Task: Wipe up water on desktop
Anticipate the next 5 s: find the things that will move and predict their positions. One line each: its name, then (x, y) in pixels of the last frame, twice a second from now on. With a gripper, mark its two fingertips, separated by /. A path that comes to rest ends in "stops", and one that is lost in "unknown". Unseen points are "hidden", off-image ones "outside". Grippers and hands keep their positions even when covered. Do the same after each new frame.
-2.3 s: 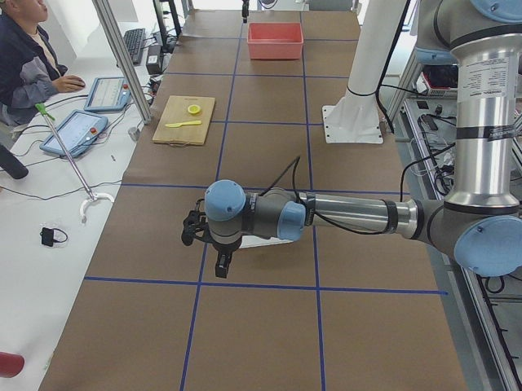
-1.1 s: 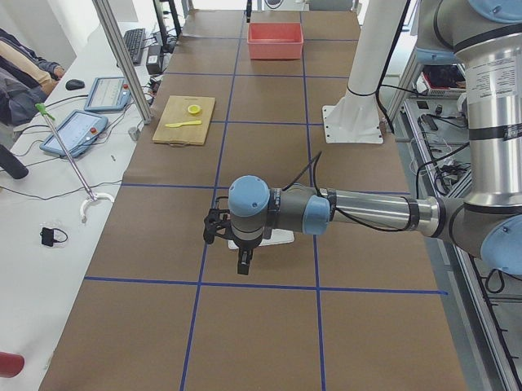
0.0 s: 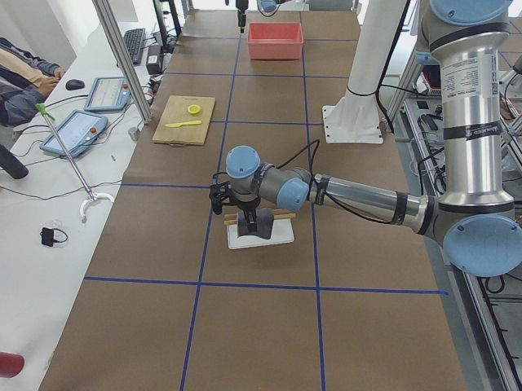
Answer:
dark grey cloth: (256, 223) (256, 223) (256, 223) (256, 223) (256, 223) (256, 220) (257, 211) (252, 194) (238, 139) (238, 112) (241, 103)
robot's left gripper: (252, 228)/(249, 205) (252, 226)/(249, 205) (251, 229)/(249, 212) (251, 228)/(249, 214) (251, 225)/(249, 214) (250, 222)/(249, 216) (251, 217)/(251, 217) (248, 185)/(248, 185) (230, 123)/(230, 123) (234, 97)/(234, 97) (234, 86)/(233, 85)
robot's right gripper: (242, 33)/(240, 27) (241, 40)/(239, 33) (242, 41)/(239, 35) (242, 42)/(239, 36) (242, 42)/(239, 36) (242, 42)/(239, 36) (241, 42)/(238, 36) (236, 44)/(233, 38) (236, 54)/(233, 50) (246, 71)/(242, 67) (262, 87)/(255, 81)

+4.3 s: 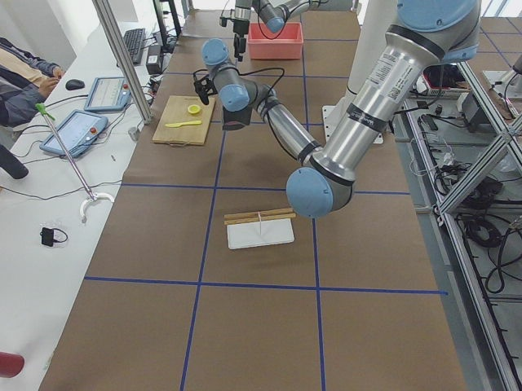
dark grey cloth: (237, 116) (240, 107) (243, 99) (247, 91) (249, 92) (252, 92) (254, 90) (261, 85) (268, 80) (274, 76) (276, 75)
robot's left gripper: (232, 105)/(232, 105) (233, 89)/(233, 89) (237, 83)/(236, 83) (245, 79)/(245, 79) (251, 76)/(251, 76) (252, 77)/(252, 77) (249, 81)/(244, 73) (226, 96)/(216, 77) (217, 115)/(208, 96) (212, 122)/(204, 103) (211, 124)/(202, 105)
robot's right gripper: (240, 62)/(236, 58) (257, 82)/(251, 77) (263, 89)/(254, 82) (260, 89)/(251, 82) (261, 93)/(253, 86) (257, 93)/(255, 91) (258, 88)/(257, 88) (267, 85)/(267, 84) (276, 75)/(276, 74) (279, 79)/(279, 79) (285, 104)/(285, 103)

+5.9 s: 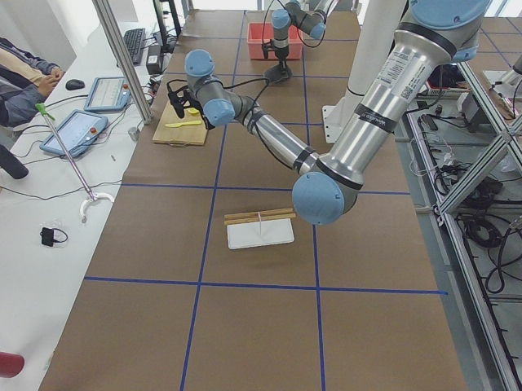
dark grey cloth: (278, 73) (283, 97) (281, 84) (278, 65) (277, 48) (276, 30) (276, 20) (279, 29) (282, 38) stops
robot's left gripper: (208, 128)/(198, 108) (203, 155)/(197, 134) (194, 198)/(196, 175) (192, 208)/(195, 185) (187, 218)/(193, 194) (192, 228)/(199, 203) (200, 236)/(207, 212) (202, 237)/(208, 212) (202, 248)/(209, 222) (205, 271)/(214, 243) (208, 279)/(216, 250)
robot's right gripper: (283, 75)/(283, 74) (288, 98)/(288, 97) (287, 95)/(287, 95) (282, 63)/(282, 63) (276, 27)/(276, 26) (277, 17)/(277, 17) (281, 19)/(281, 18) (285, 25)/(282, 20) (278, 23)/(275, 16) (264, 16)/(264, 9) (263, 16)/(263, 8)

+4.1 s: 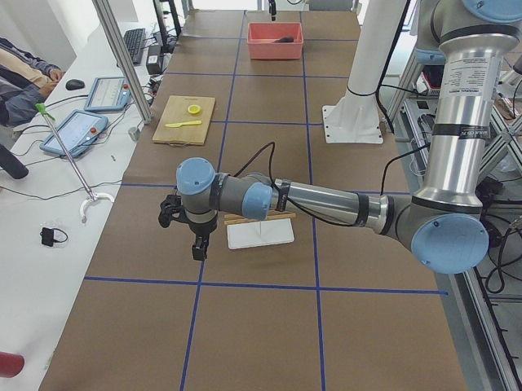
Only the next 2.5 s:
robot's left gripper: (203, 256)/(211, 229) (206, 274)/(215, 246) (208, 278)/(216, 249) (204, 274)/(213, 245) stops
robot's right gripper: (274, 21)/(271, 13) (263, 16)/(262, 8) (263, 15)/(263, 8) (262, 15)/(262, 7) (264, 14)/(264, 7) (273, 11)/(273, 4)

